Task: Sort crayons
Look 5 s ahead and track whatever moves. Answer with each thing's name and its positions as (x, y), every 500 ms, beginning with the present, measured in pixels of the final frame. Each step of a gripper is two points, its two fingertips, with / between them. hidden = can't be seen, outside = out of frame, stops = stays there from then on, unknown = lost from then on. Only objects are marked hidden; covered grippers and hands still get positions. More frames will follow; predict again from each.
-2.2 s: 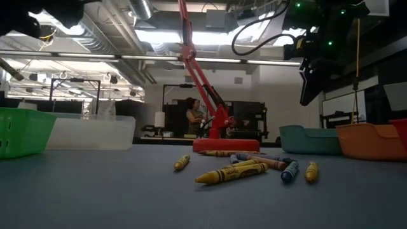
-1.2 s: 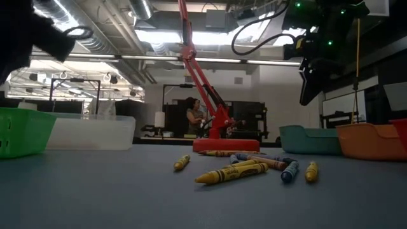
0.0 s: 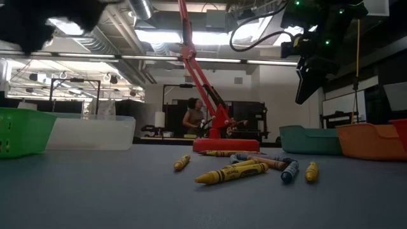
yellow crayon: (182, 163) (182, 163) (182, 163) (182, 163) (182, 163) (181, 161) (177, 157) (174, 153) (149, 98) (84, 63) (43, 64)
robot's left gripper: (30, 58)/(35, 48) (146, 49)/(155, 35) (193, 76)/(206, 62) (188, 122)/(204, 115) (175, 143)/(190, 139) (176, 159)/(191, 156) (172, 170)/(181, 168) (177, 163)/(179, 163) (165, 95)/(166, 94) (79, 60)/(79, 60) (17, 82)/(16, 82)
robot's right gripper: (297, 102)/(297, 101) (297, 102)/(296, 101) (297, 102)/(296, 101) (297, 102)/(296, 101) (297, 102)/(296, 101) (297, 102)/(296, 101) (298, 102)/(297, 102) (298, 102)/(297, 102) (299, 102)/(297, 102) (291, 99)/(290, 99) (268, 78)/(267, 81)

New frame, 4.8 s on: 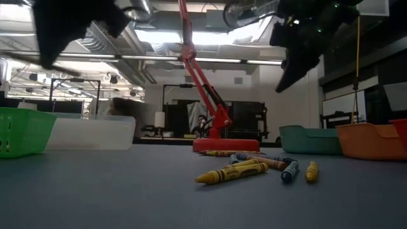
orange crayon: (236, 153) (236, 153) (236, 153) (236, 153) (236, 153) (236, 153) (236, 153) (235, 153) (235, 153) (259, 115) (284, 97)
robot's left gripper: (44, 69)/(43, 69) outside outside outside outside (7, 78)/outside (9, 78)/(1, 71) (43, 71)/(38, 60) (103, 59)/(104, 49) (128, 51)/(130, 42) (136, 53)/(139, 46)
robot's right gripper: (278, 88)/(277, 90) (253, 63)/(253, 68) (249, 62)/(249, 68) (242, 83)/(243, 88) (240, 109)/(238, 111) (247, 147)/(244, 146) (251, 154)/(248, 153) (253, 155)/(252, 154) (253, 154)/(253, 154) (273, 124)/(273, 124) (304, 74)/(304, 74)

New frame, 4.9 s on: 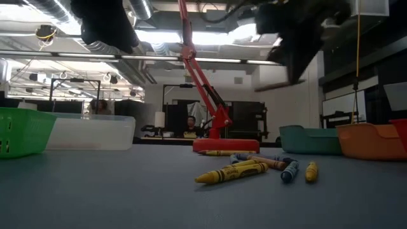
orange crayon: (279, 85) (305, 142) (313, 155) (315, 156) (315, 156) (315, 156) (318, 144) (320, 130) (328, 116) (356, 103) hidden
robot's left gripper: (134, 53)/(137, 45) (141, 52)/(144, 44) (142, 51)/(145, 43) (142, 51)/(145, 42) (142, 51)/(145, 43) (142, 51)/(145, 43) (142, 51)/(145, 43) (142, 51)/(145, 43) (142, 51)/(145, 42) (142, 51)/(145, 43) (148, 47)/(151, 38)
robot's right gripper: (292, 81)/(292, 81) (336, 75)/(336, 75) (312, 81)/(311, 82) (314, 120)/(308, 122) (309, 147)/(304, 147) (307, 159)/(302, 157) (304, 158)/(304, 158) (308, 152)/(307, 152) (316, 105)/(315, 106) (355, 99)/(353, 100) (359, 113)/(355, 114)

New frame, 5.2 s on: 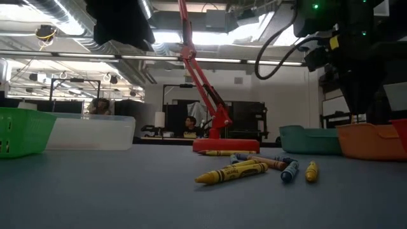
yellow-green crayon: (227, 153) (227, 153) (227, 153) (227, 153) (227, 153) (226, 153) (226, 153) (248, 128) (276, 98) (304, 68) (361, 85)
robot's left gripper: (150, 50)/(154, 42) (162, 62)/(167, 55) (167, 67)/(173, 61) (176, 60)/(181, 52) (176, 59)/(181, 52) (176, 59)/(181, 52) (176, 59)/(181, 52) (163, 55)/(164, 42) (157, 50)/(158, 34) (212, 22)/(217, 3) (257, 41)/(266, 24)
robot's right gripper: (359, 113)/(354, 114) (343, 99)/(338, 100) (264, 62)/(262, 66) (248, 112)/(246, 113) (246, 146)/(243, 145) (243, 155)/(241, 153) (243, 155)/(243, 154) (253, 139)/(252, 139) (278, 98)/(278, 98) (313, 66)/(312, 67) (363, 82)/(362, 83)

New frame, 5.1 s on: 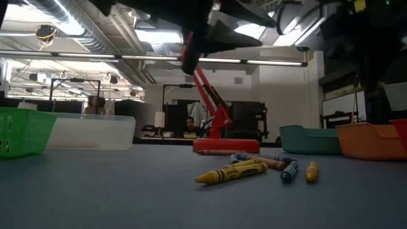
yellow-green crayon: (369, 87) (362, 109) (326, 103) (312, 106) (314, 115) (319, 123) (319, 122) hidden hidden hidden hidden
robot's left gripper: (263, 42)/(273, 24) (271, 47)/(281, 33) (268, 55)/(278, 42) (266, 59)/(276, 46) (264, 62)/(275, 50) (264, 62)/(275, 50) (264, 62)/(275, 50) (266, 61)/(276, 49) (244, 48)/(255, 39) (240, 115)/(255, 110) (220, 144)/(235, 143)
robot's right gripper: (367, 88)/(366, 88) (374, 109)/(373, 109) (325, 100)/(324, 100) (319, 106)/(318, 106) (319, 117)/(319, 117) (319, 123)/(319, 122) (319, 122)/(318, 122) (316, 122)/(312, 120) stops

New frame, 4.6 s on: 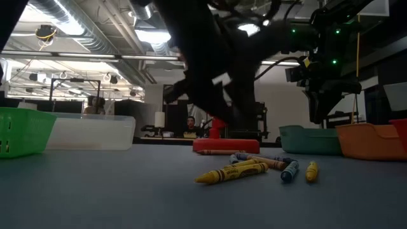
blue crayon: (234, 159) (234, 159) (226, 159) (219, 159) (219, 158) (198, 71) (181, 1) hidden hidden hidden hidden
robot's left gripper: (238, 127)/(254, 123) (218, 145)/(233, 144) (224, 157)/(239, 155) (219, 166)/(230, 166) (220, 162)/(221, 162) (218, 117)/(218, 117) outside outside outside outside outside
robot's right gripper: (315, 122)/(312, 120) (314, 122)/(311, 120) (314, 122)/(311, 120) (313, 122)/(310, 120) (310, 121)/(307, 119) (310, 121)/(307, 120) (310, 121)/(306, 120) (305, 118)/(301, 118) (272, 78)/(266, 79) (265, 35)/(257, 37) (250, 57)/(240, 55)

